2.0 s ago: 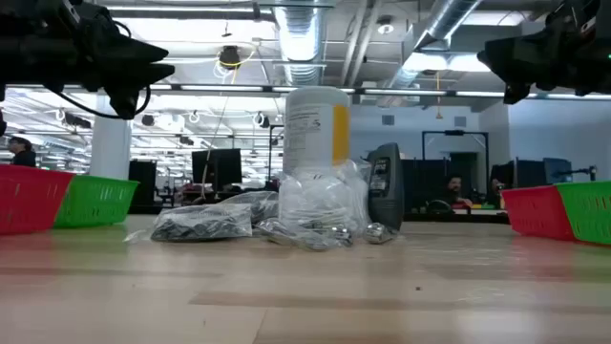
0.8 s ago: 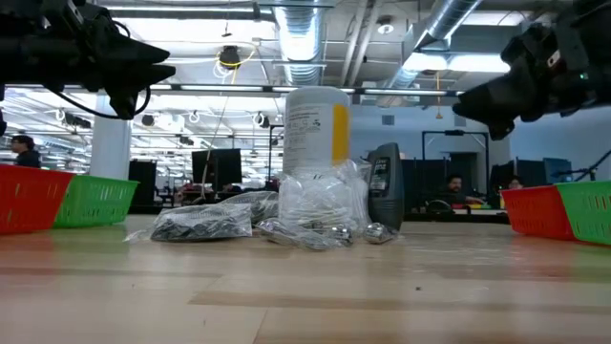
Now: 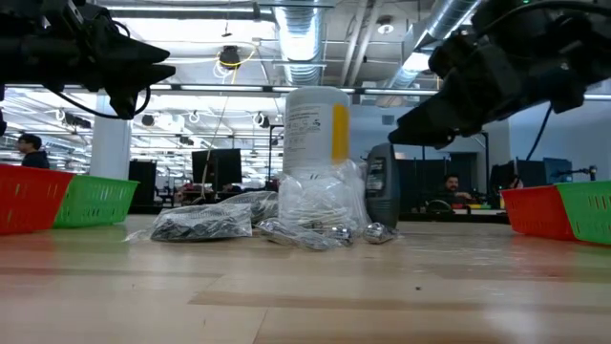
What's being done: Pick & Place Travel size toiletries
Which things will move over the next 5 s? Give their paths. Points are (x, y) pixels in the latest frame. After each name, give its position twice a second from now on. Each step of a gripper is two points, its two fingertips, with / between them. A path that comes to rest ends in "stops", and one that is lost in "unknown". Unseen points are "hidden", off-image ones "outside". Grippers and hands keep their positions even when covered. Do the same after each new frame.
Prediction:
dark grey Dove bottle: (383, 188) (380, 188) (380, 188) (380, 188) (381, 188) (384, 188) (389, 187) (393, 179) (387, 129) (349, 79) (269, 201)
round black item in clear bag: (250, 207) (250, 207) (250, 207) (250, 207) (250, 207) (250, 207) (250, 207) (250, 207) (250, 207) (250, 207) (225, 211)
robot's left gripper: (175, 71)/(171, 59) (175, 71)/(171, 59) (175, 71)/(171, 59) (175, 71)/(171, 59) (175, 71)/(171, 59) (175, 71)/(171, 59) (175, 72)/(171, 60) (175, 71)/(171, 59) (175, 71)/(171, 59) (177, 72)/(172, 60) (192, 71)/(188, 59)
robot's right gripper: (394, 129)/(386, 142) (388, 127)/(382, 140) (384, 130)/(380, 143) (368, 160)/(367, 169) (355, 189)/(355, 194) (354, 186)/(354, 189) (354, 185)/(354, 189) (364, 170)/(363, 175) (363, 110)/(361, 118) (321, 51)/(321, 58) (282, 28)/(282, 28)

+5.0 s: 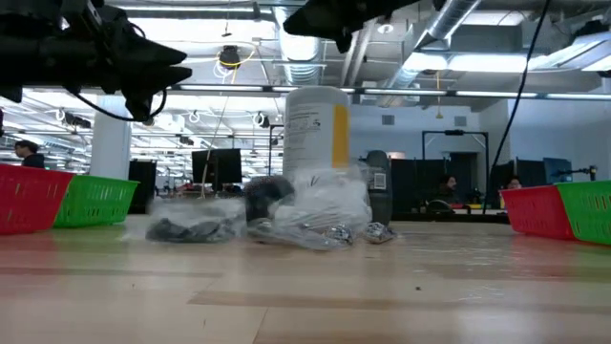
round black item in clear bag: (225, 211) (210, 212) stops
clear bag of black hairpins: (189, 224) (158, 230) stops
wrapped metal grooming tool: (294, 236) (281, 238) stops
robot's left gripper: (192, 71)/(188, 59) (202, 85)/(199, 73) stops
robot's right gripper: (282, 28)/(282, 28) (281, 87)/(281, 89) (314, 118)/(315, 123) (355, 116)/(354, 123) (363, 129)/(365, 134) (363, 135)/(366, 139) (370, 148)/(372, 152) (364, 156)/(368, 159) (361, 177)/(365, 178) (360, 203)/(364, 203) (364, 203)/(367, 202)

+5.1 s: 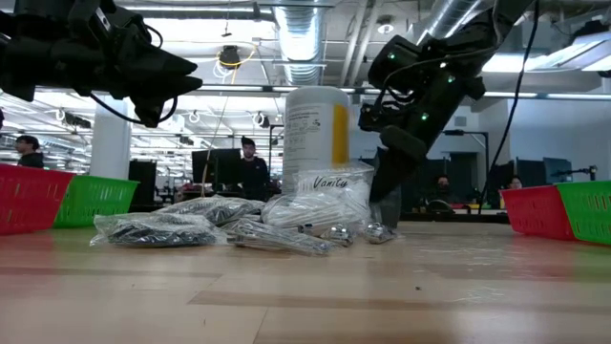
dark grey bottle with barcode: (386, 188) (380, 138) (374, 88) (338, 56) (315, 42) (312, 39) (314, 40) (316, 43) (318, 46) (315, 51) (280, 64)
robot's left gripper: (202, 82)/(198, 70) (202, 82)/(198, 70) (202, 77)/(198, 64) (205, 65)/(200, 52) (259, 84)/(257, 72) (281, 62)/(281, 47) (306, 63)/(310, 47) (328, 68)/(334, 54) (328, 71)/(333, 58) (323, 89)/(328, 79) (278, 91)/(281, 80)
robot's right gripper: (368, 200)/(371, 200) (367, 145)/(370, 149) (354, 87)/(356, 96) (317, 44)/(319, 56) (292, 27)/(294, 40) stops

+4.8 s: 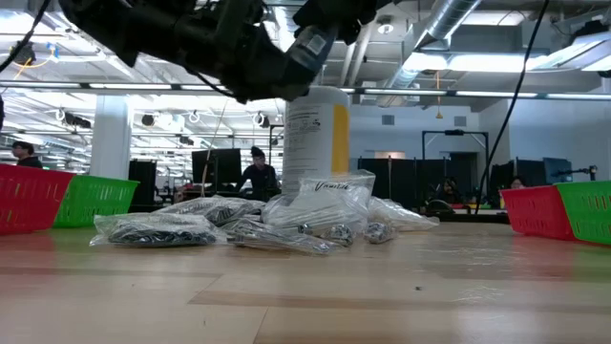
dark grey bottle with barcode: (308, 56) (239, 75) (198, 99) (158, 123) (115, 137) (83, 157) hidden hidden hidden hidden hidden
robot's left gripper: (306, 91)/(311, 81) (235, 110)/(236, 100) (184, 137)/(187, 129) (140, 149)/(145, 144) (84, 156)/(85, 152) (44, 171)/(39, 171) (39, 184)/(31, 187) (39, 182)/(32, 184) (81, 161)/(80, 155) (169, 149)/(174, 142) (198, 172)/(205, 167)
robot's right gripper: (294, 25)/(295, 38) (295, 28)/(296, 40) (298, 32)/(298, 43) (299, 33)/(299, 44) (300, 35)/(300, 46) stops

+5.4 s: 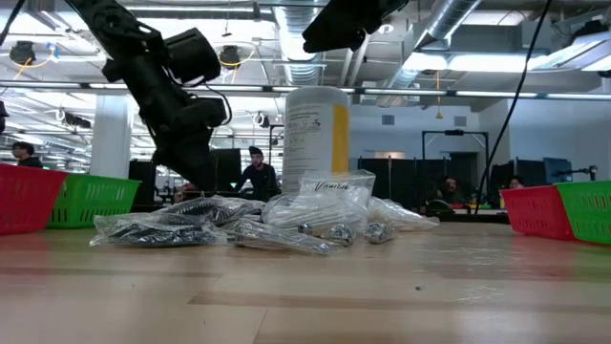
round black item in clear bag: (210, 212) (209, 213) (207, 213) (209, 201) (219, 171) (236, 134) (261, 96) (285, 82) (289, 80) (290, 80) (331, 92)
robot's left gripper: (208, 190)/(215, 186) (214, 204)/(221, 200) (217, 203)/(219, 200) (222, 187)/(222, 187) (219, 135)/(219, 135) (226, 92)/(226, 92) (244, 53)/(244, 53) (265, 44)/(265, 44) (271, 42)/(271, 42) (272, 42)/(272, 42) (273, 47)/(272, 43)
robot's right gripper: (303, 40)/(303, 50) (304, 42)/(304, 51) (305, 43)/(304, 52) (305, 44)/(305, 53) (306, 44)/(305, 53) (305, 43)/(304, 52) (303, 41)/(303, 50) (297, 50)/(298, 59) (291, 60)/(291, 66) (294, 66)/(294, 67) (304, 68)/(304, 69)

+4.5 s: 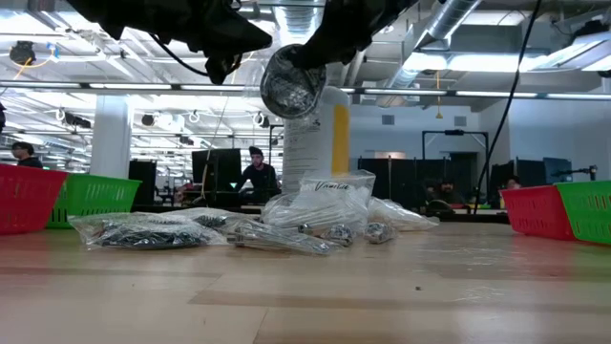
round black item in clear bag: (290, 80) (331, 92) (372, 104) (412, 117) (475, 128) (554, 131) (597, 143) (607, 154) (609, 165) hidden hidden
robot's left gripper: (272, 42)/(272, 42) (273, 47)/(272, 43) (271, 41)/(270, 30) (269, 31)/(266, 19) (266, 39)/(263, 28) stops
robot's right gripper: (294, 66)/(294, 67) (304, 68)/(304, 69) (361, 79)/(361, 80) (405, 103)/(405, 104) (468, 114)/(469, 115) (543, 119)/(544, 119) (588, 121)/(591, 121) outside (609, 145)/outside (608, 148)/outside (601, 150)/outside

